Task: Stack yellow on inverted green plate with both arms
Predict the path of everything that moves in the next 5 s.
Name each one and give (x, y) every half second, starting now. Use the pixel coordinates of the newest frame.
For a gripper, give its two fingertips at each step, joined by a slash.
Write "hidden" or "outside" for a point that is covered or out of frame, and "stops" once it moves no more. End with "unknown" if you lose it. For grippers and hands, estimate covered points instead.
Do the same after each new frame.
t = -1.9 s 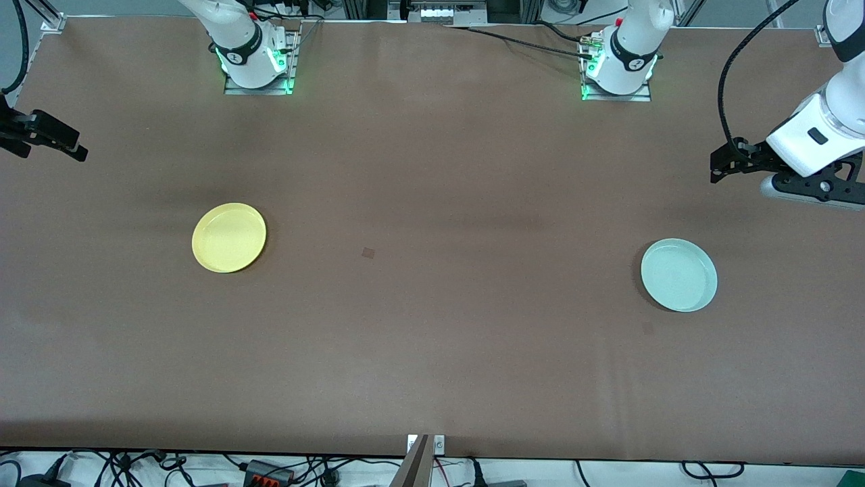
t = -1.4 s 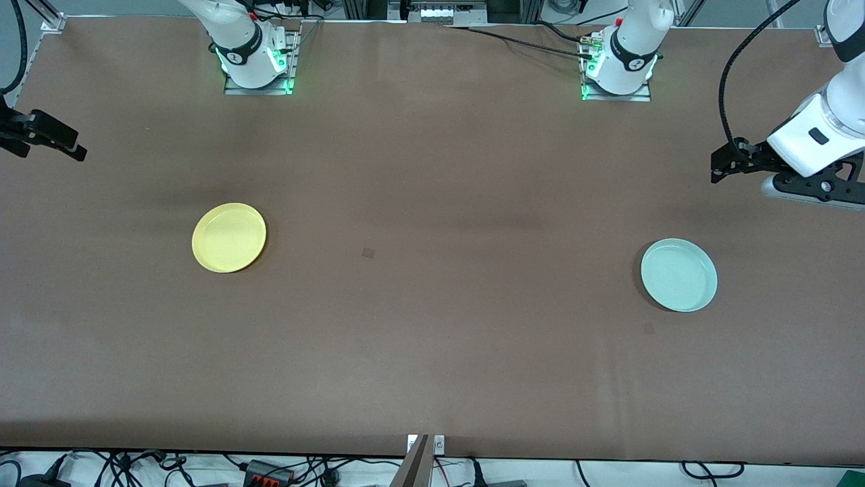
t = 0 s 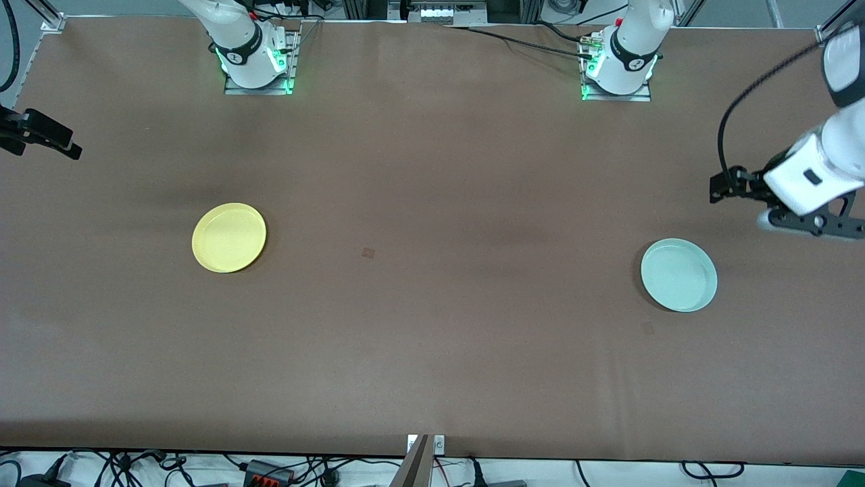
pale green plate: (679, 275) (679, 275) (679, 275) (679, 275) (679, 275) (680, 275) (682, 275) (684, 270) (663, 259) (606, 251) (549, 244)
robot's left gripper: (713, 196)/(766, 204) (731, 236)/(778, 238) (730, 266)/(770, 270) (711, 266)/(745, 271) (704, 272)/(728, 276) (703, 273)/(720, 277) (714, 277)/(715, 277) (723, 276)/(724, 277) (715, 268)/(716, 268) (652, 245)/(654, 245) (582, 223)/(584, 223)
robot's right gripper: (24, 151)/(76, 155) (25, 151)/(77, 155) (27, 152)/(78, 156) (27, 152)/(79, 156) (31, 154)/(82, 158) (42, 161)/(91, 165) (43, 162)/(93, 166) (60, 175)/(107, 179) (103, 208)/(143, 213) (154, 232)/(189, 236) (177, 233)/(204, 236)

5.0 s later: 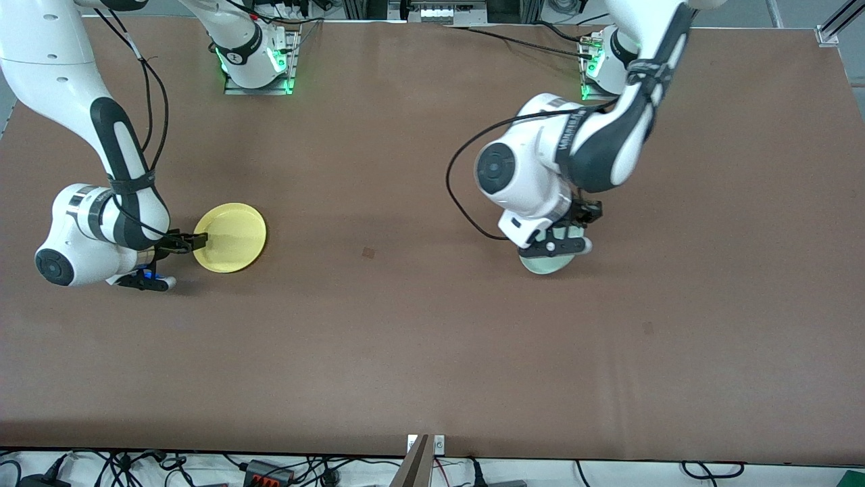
yellow plate: (228, 237) (227, 239) (220, 241) (203, 240) (200, 239) (197, 238) (196, 238) (196, 243) (232, 245) (314, 245) (394, 243)
pale green plate: (549, 243) (538, 237) (530, 232) (534, 232) (531, 229) (525, 226) (491, 229) (474, 233) stops
robot's left gripper: (582, 223)/(583, 223) (559, 209)/(560, 209) (550, 205)/(551, 205) (551, 205)/(552, 204) (546, 200)/(548, 198) (517, 209)/(535, 195) (477, 207)/(499, 194) (440, 188)/(467, 177) (471, 199)/(504, 189) (555, 214)/(597, 213) (641, 220)/(696, 222)
robot's right gripper: (177, 233)/(204, 236) (193, 233)/(195, 233) (183, 233)/(184, 233) (156, 232)/(157, 232) (156, 231)/(157, 231) (156, 231)/(157, 231) (155, 231)/(156, 231) (153, 233)/(154, 233) (188, 238)/(189, 238) (273, 238)/(274, 238) (364, 235)/(365, 235)

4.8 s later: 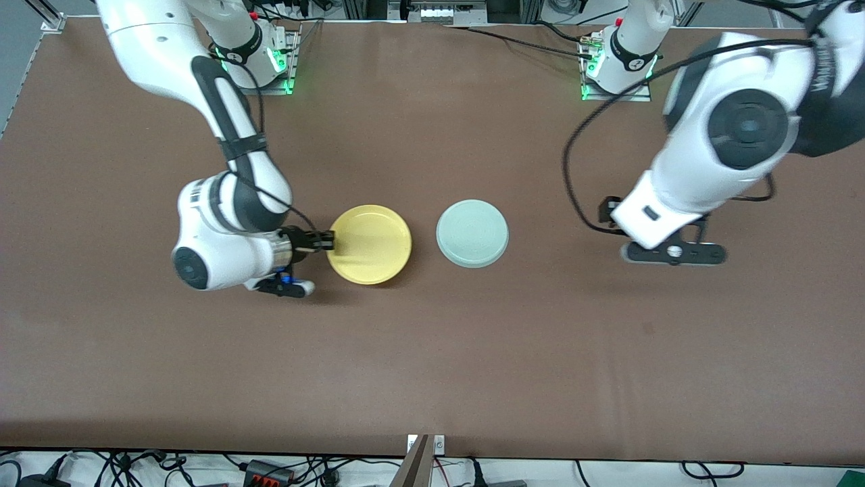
yellow plate: (369, 245) (428, 241) (464, 228) (469, 227) stops
robot's left gripper: (613, 222)/(663, 223) (663, 205)/(718, 211) (700, 184)/(755, 190) (712, 179)/(768, 185) (721, 179)/(775, 184) (715, 176)/(769, 182) (708, 174)/(762, 180) stops
robot's right gripper: (331, 235)/(332, 235) (399, 232)/(400, 232) (429, 216)/(430, 216) (431, 216)/(432, 217) (435, 216)/(436, 216) (437, 215)/(438, 215) (434, 217)/(441, 218) (422, 218)/(453, 225) (310, 222)/(351, 226) (215, 230)/(262, 232) (136, 232)/(184, 240)

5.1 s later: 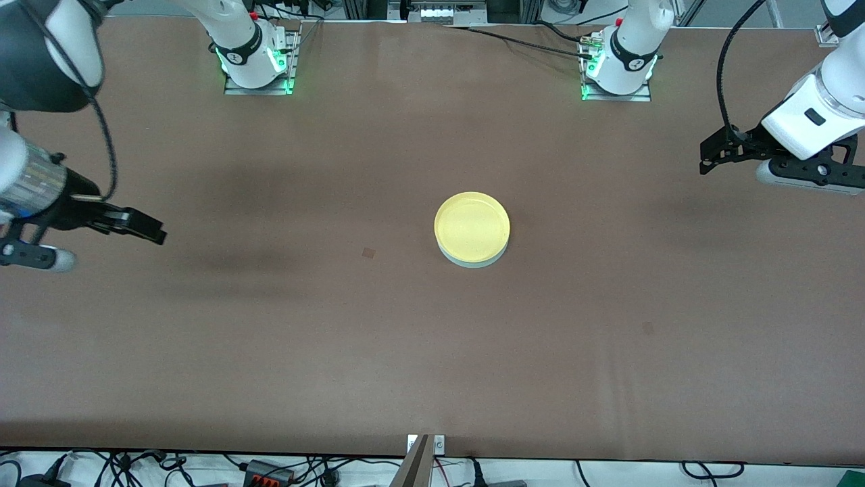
robot's right gripper: (114, 229)/(163, 239) (24, 210)/(76, 218) (10, 196)/(68, 202) (30, 189)/(85, 194) (36, 185)/(90, 189) (30, 180)/(85, 184) (31, 173)/(86, 176) stops

